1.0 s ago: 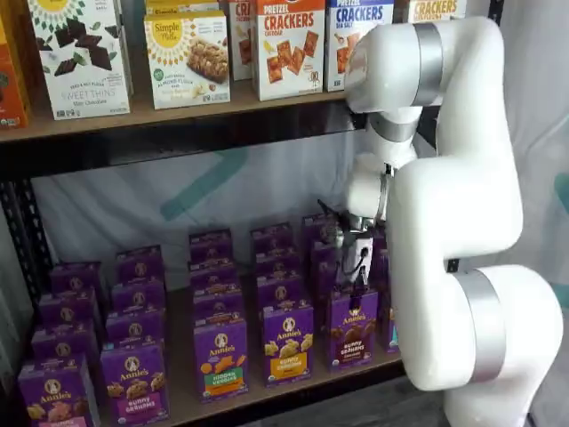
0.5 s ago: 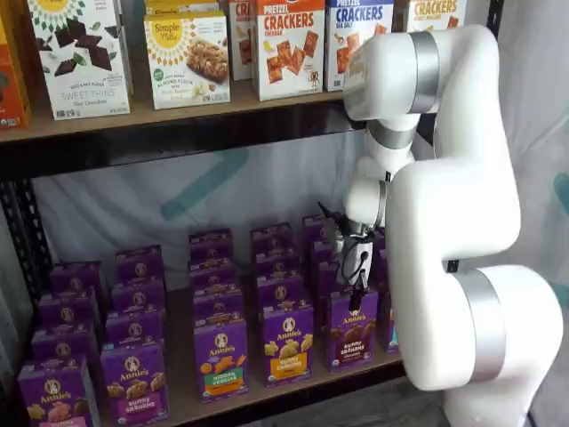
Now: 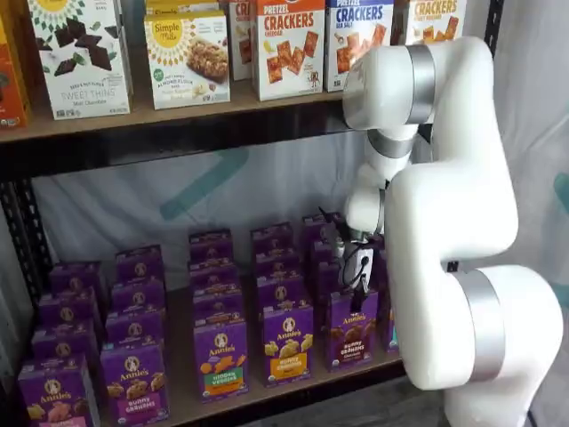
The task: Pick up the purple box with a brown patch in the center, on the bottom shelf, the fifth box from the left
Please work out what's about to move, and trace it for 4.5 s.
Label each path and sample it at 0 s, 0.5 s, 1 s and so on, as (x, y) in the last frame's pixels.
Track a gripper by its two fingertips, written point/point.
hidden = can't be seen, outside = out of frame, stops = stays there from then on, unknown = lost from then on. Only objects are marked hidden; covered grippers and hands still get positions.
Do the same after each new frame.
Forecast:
robot gripper: (356, 313)/(349, 296) (356, 318)/(349, 302) (354, 322)/(349, 305) (353, 321)/(349, 308) (352, 321)/(349, 312) (352, 319)/(349, 313) stops

